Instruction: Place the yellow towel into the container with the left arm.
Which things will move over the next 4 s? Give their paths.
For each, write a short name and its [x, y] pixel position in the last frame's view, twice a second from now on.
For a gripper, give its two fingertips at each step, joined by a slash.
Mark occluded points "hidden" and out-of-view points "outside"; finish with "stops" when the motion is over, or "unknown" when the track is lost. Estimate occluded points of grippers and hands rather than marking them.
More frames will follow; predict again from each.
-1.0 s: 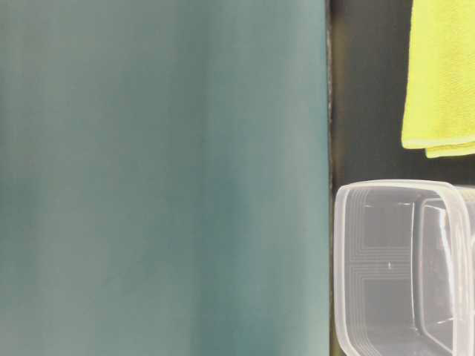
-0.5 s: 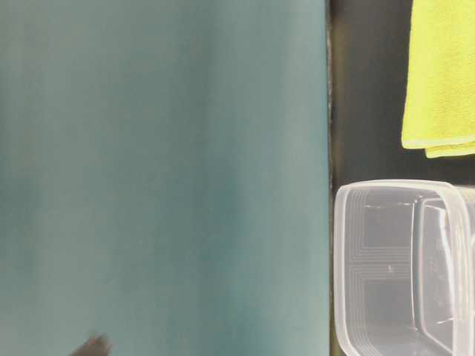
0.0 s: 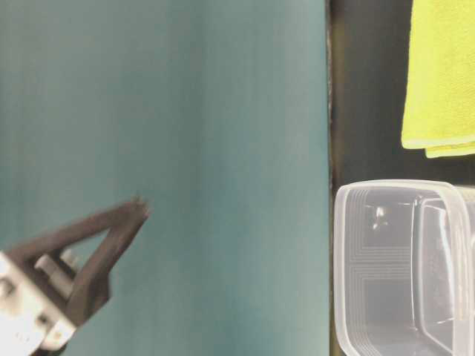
yellow towel: [444, 74] [444, 74] [445, 74] [449, 73] [366, 59] [244, 180] [306, 269] [375, 290] [429, 295]
black robot gripper: [138, 198]/[148, 208] [319, 69]/[325, 80] [445, 16]/[448, 26] [469, 31]/[470, 38] [349, 26]/[352, 33] [214, 176]/[218, 181] [276, 278]/[280, 284] [313, 288]/[330, 303] [325, 277]/[360, 305]

